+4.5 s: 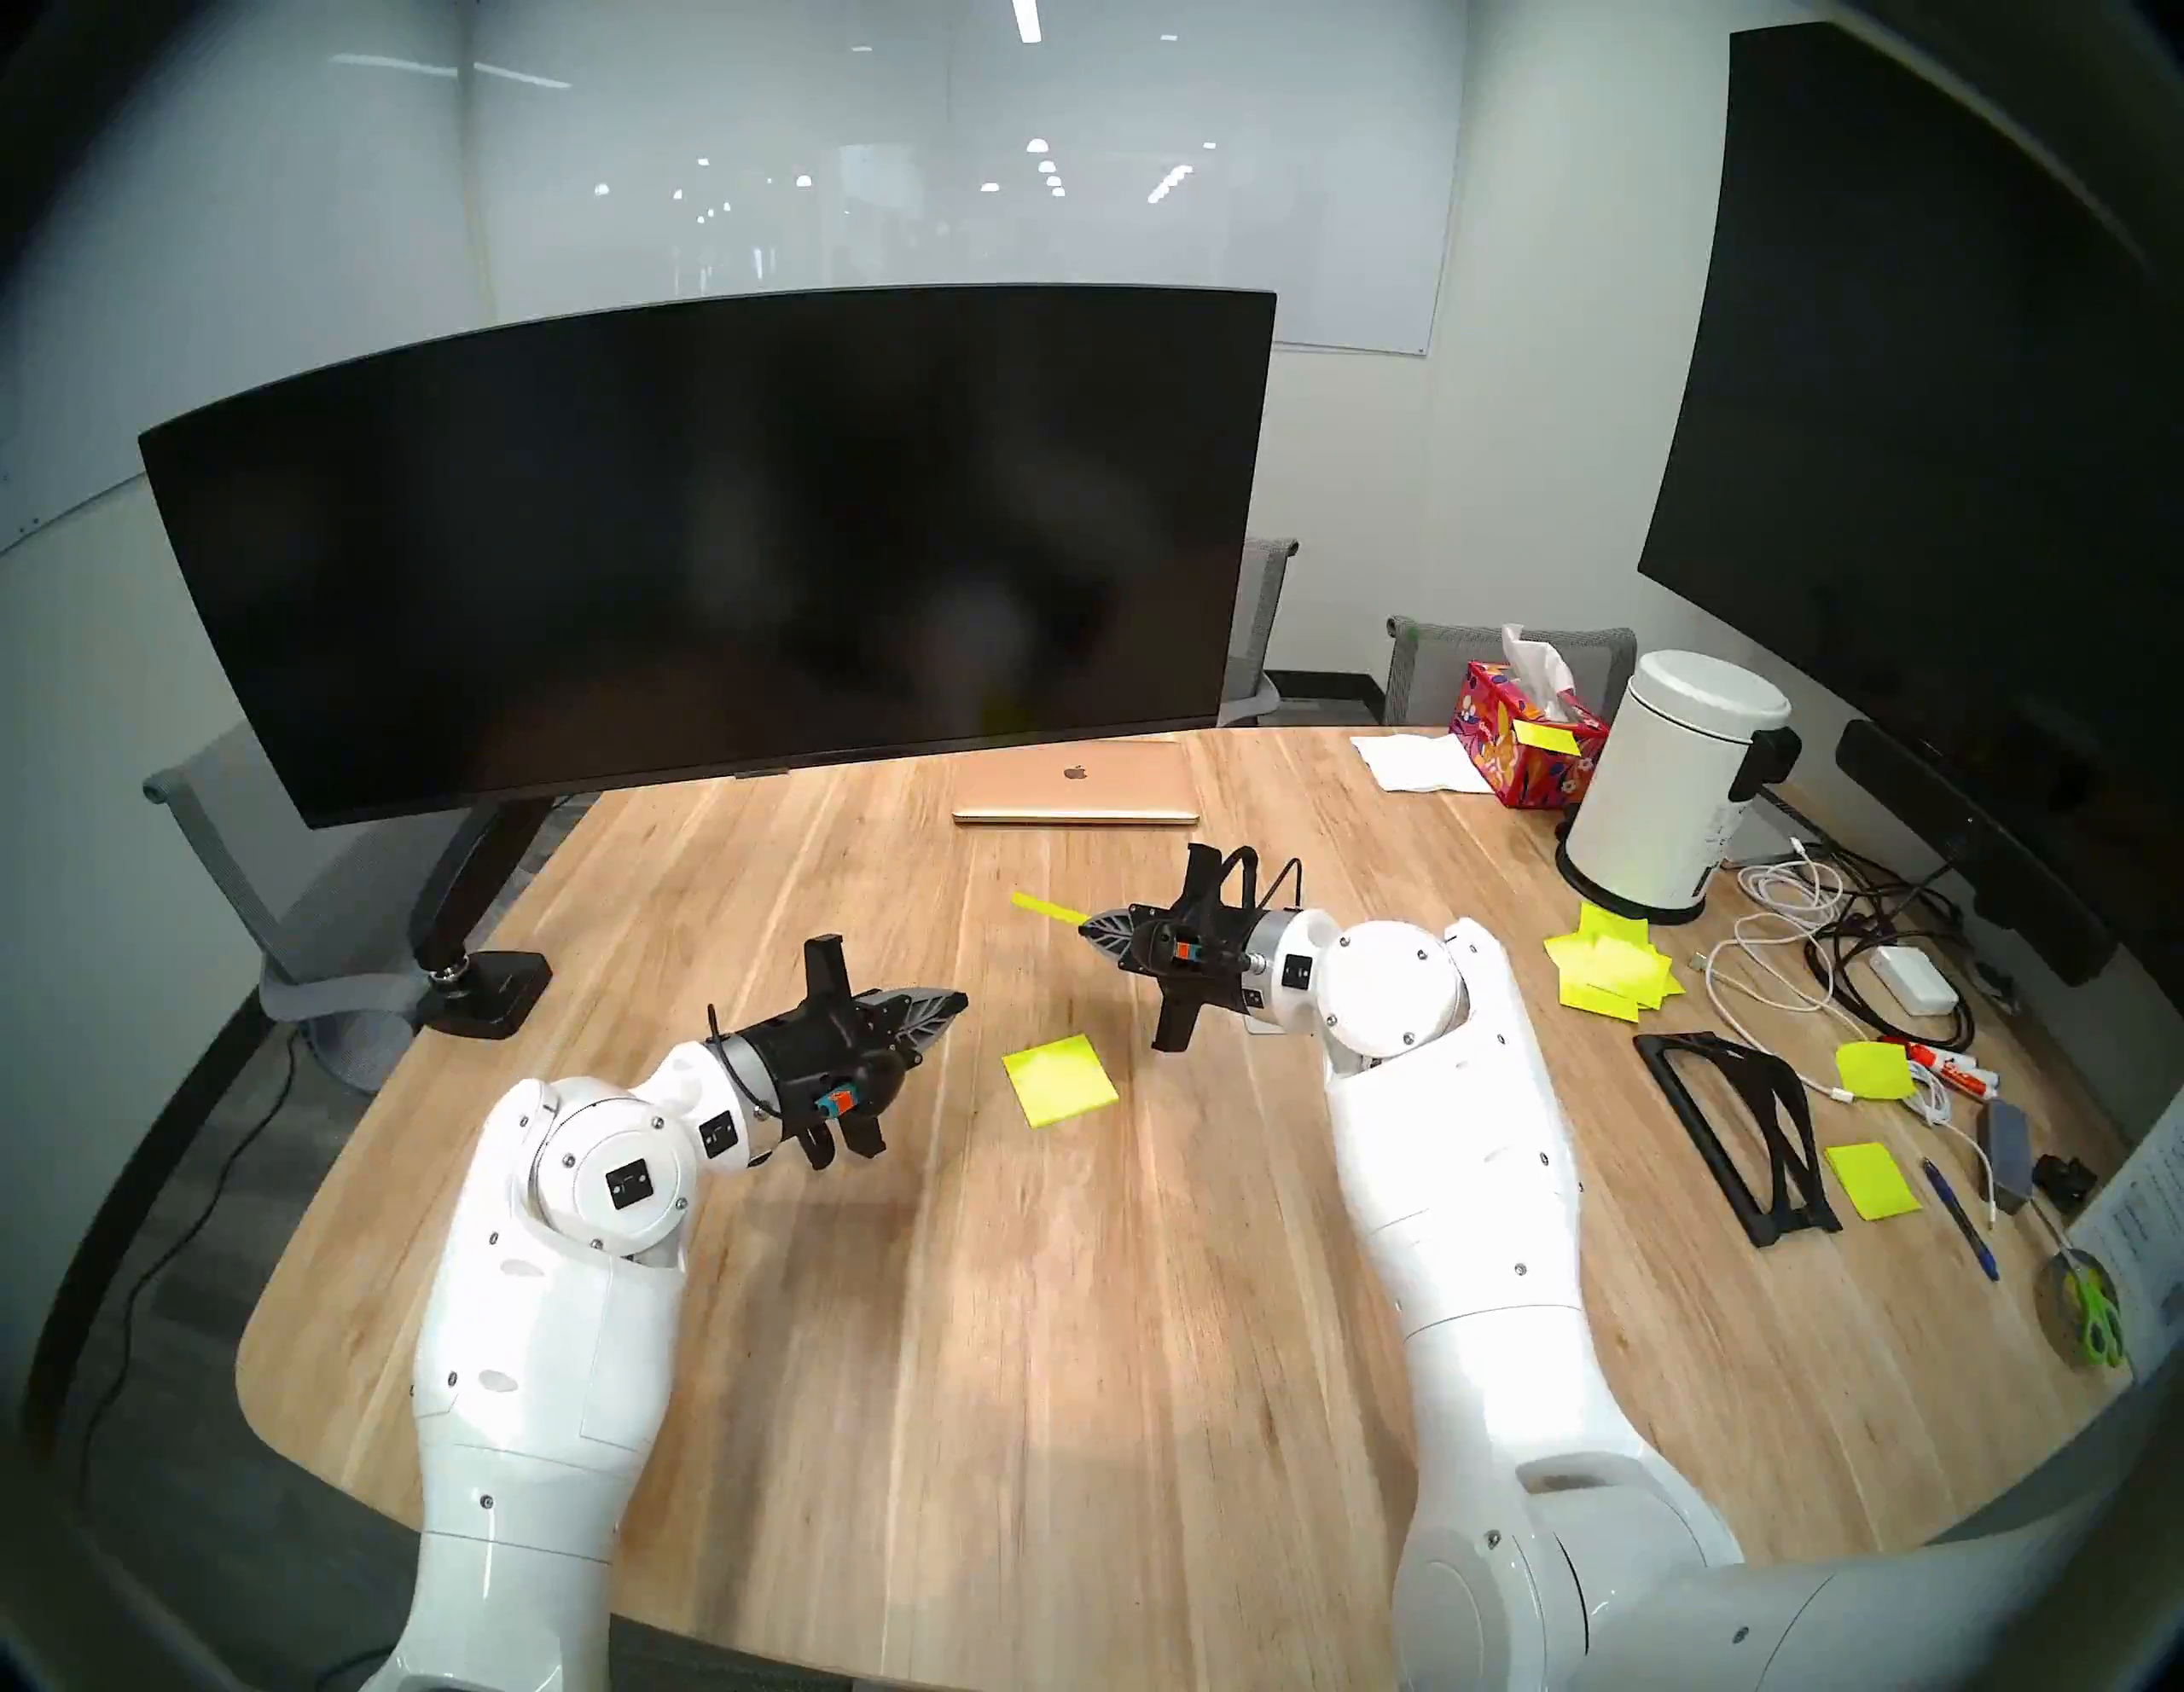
yellow sticky note: [1054, 911] [1075, 877] [1095, 843] [1116, 808] [1094, 764] [1071, 719] [1069, 682] [1091, 658] [1104, 641] [1111, 628] [1115, 616]
robot's left gripper: [964, 993]/[965, 996] [936, 957]/[939, 963] [918, 905]/[967, 997] stops
robot's right gripper: [1086, 924]/[1086, 928] [1096, 906]/[1095, 909] [1124, 865]/[1123, 868] [1145, 830]/[1144, 834] [1137, 793]/[1136, 796] [1073, 755]/[1073, 758] [1081, 690]/[1081, 693] [1110, 678]/[1110, 681] [1120, 664]/[1120, 667] [1119, 658]/[1119, 660] [1125, 645]/[1125, 648]

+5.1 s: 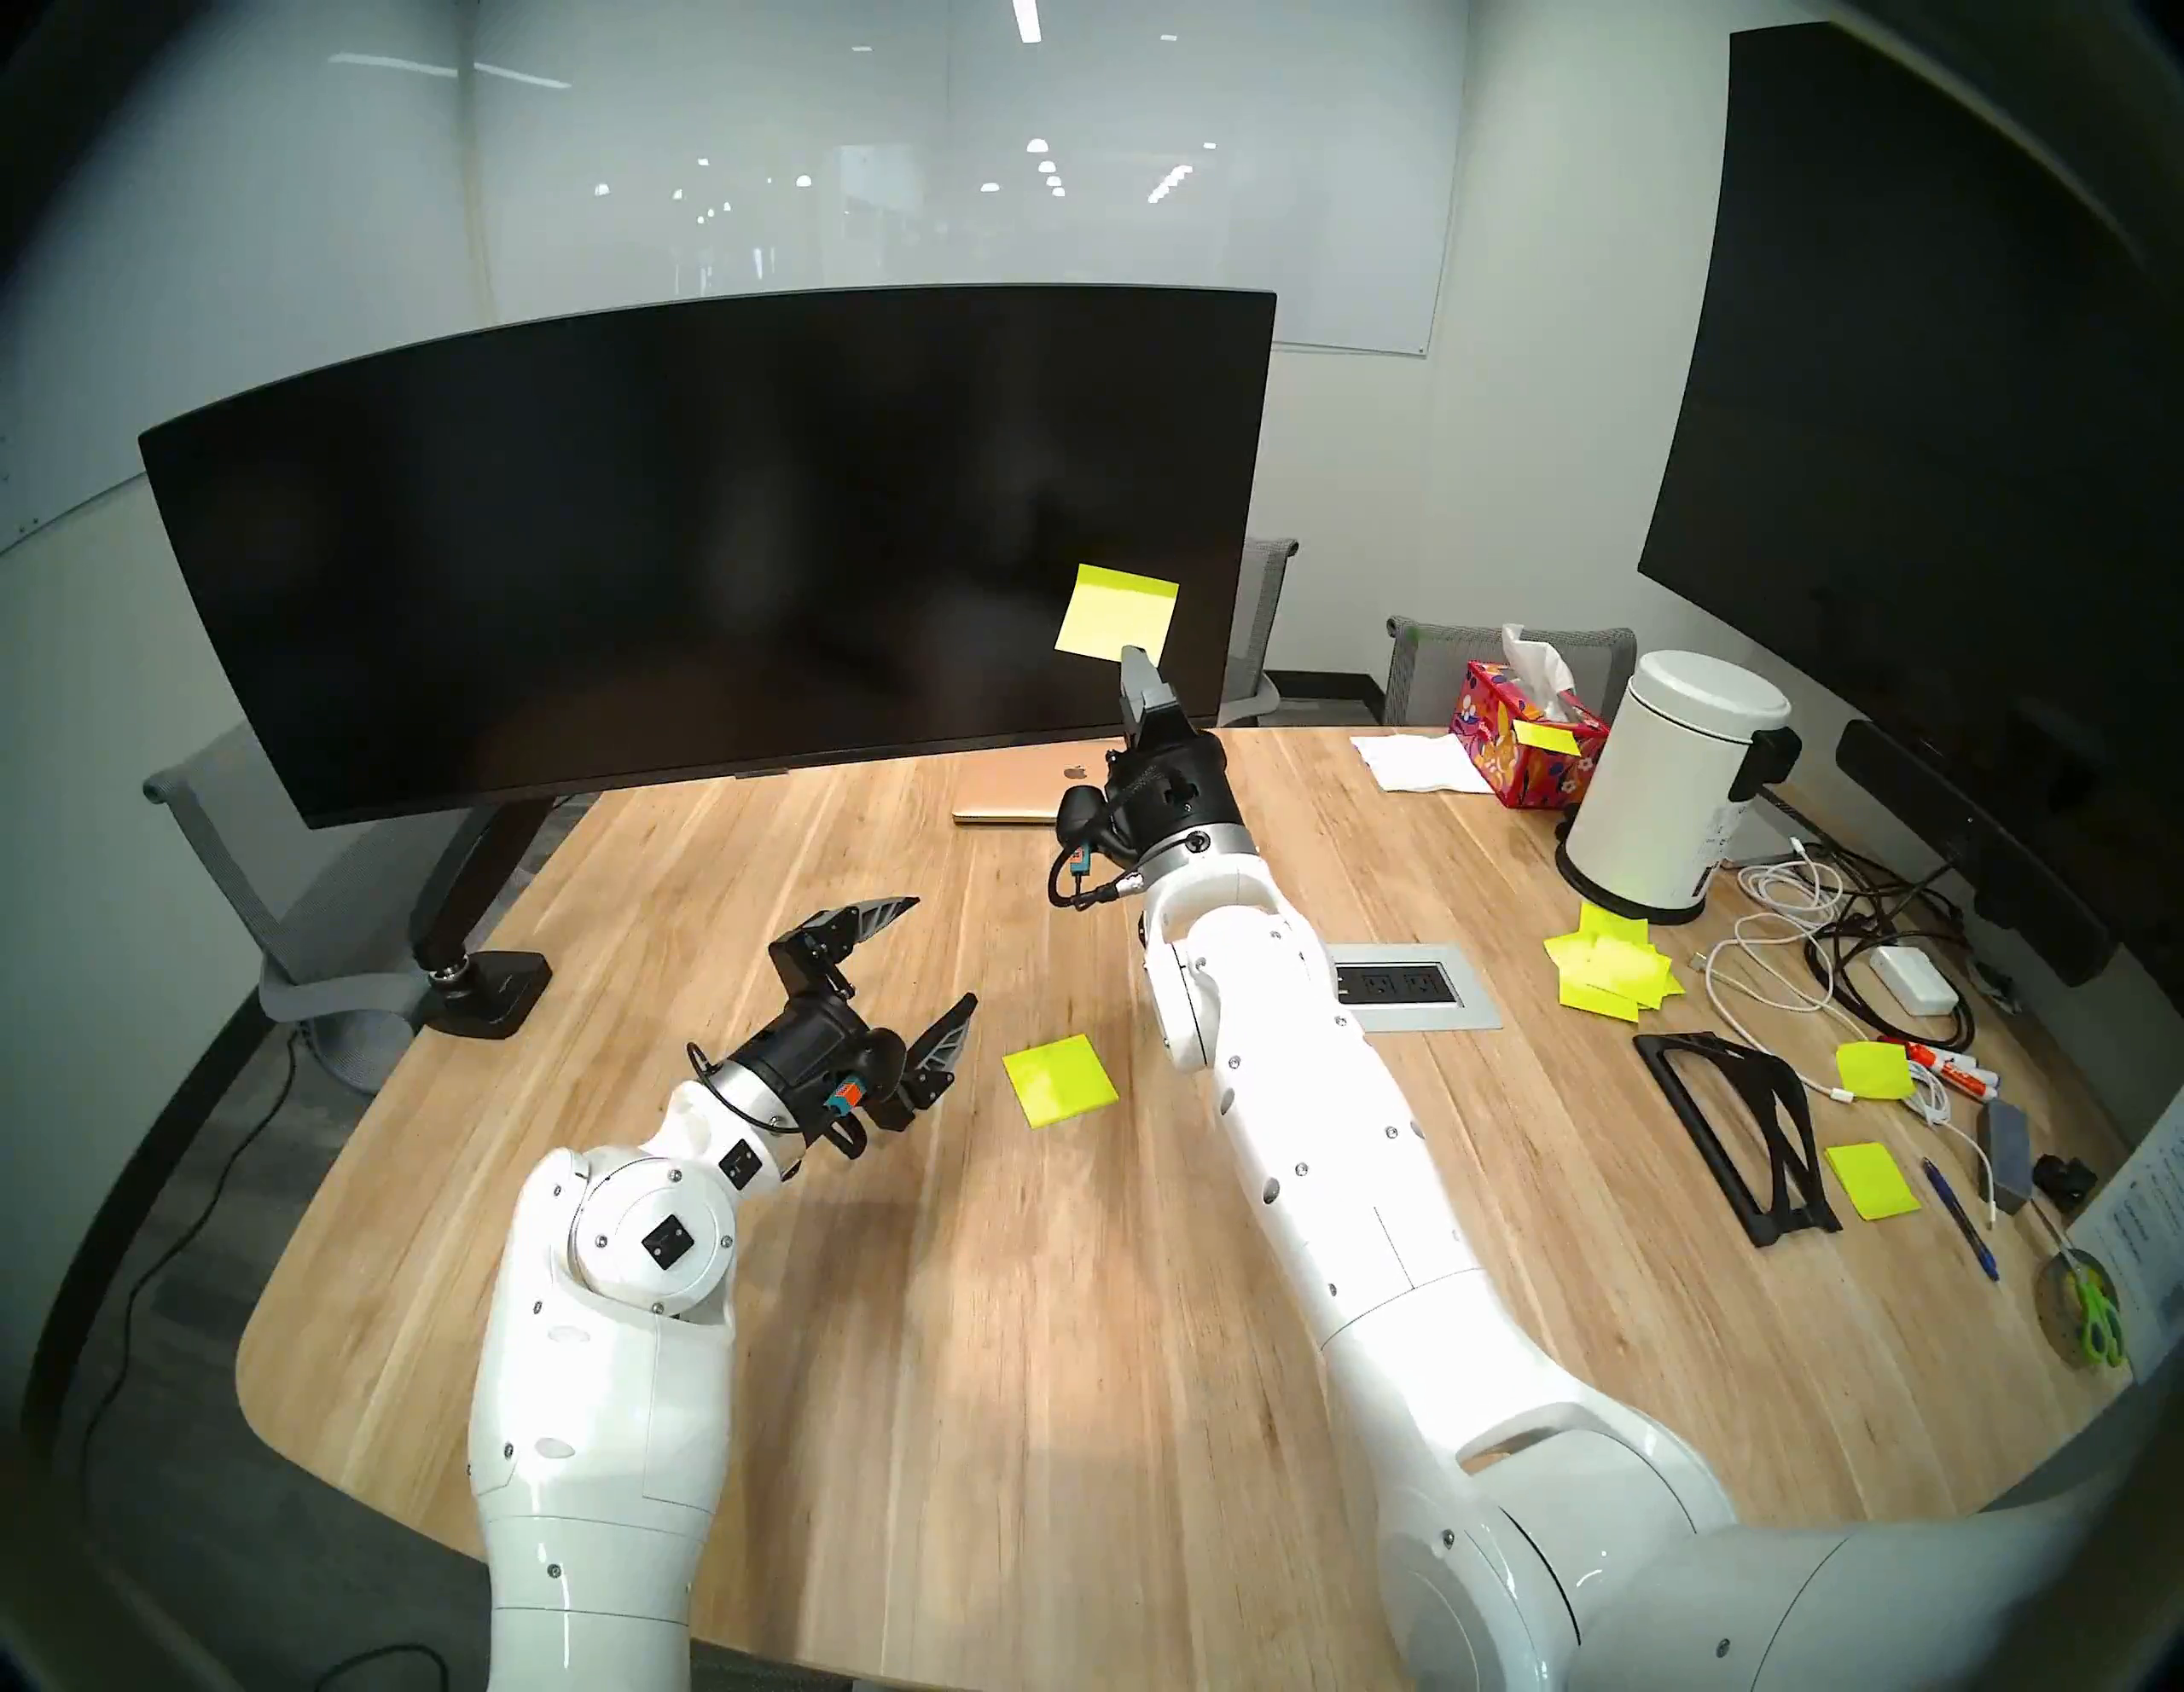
yellow sticky note: [1116, 614] [1100, 596] [1084, 577] [1079, 563] [1088, 554] [1084, 547] [1082, 542] [1078, 539] stops
robot's right gripper: [1129, 642]/[1129, 644] [1122, 613]/[1122, 615] [1096, 596]/[1096, 598] [1101, 584]/[1101, 587] [1107, 577]/[1107, 579] [1099, 566]/[1099, 569] [1101, 561]/[1101, 564] [1099, 555]/[1100, 559] [1105, 532]/[1105, 535] stops

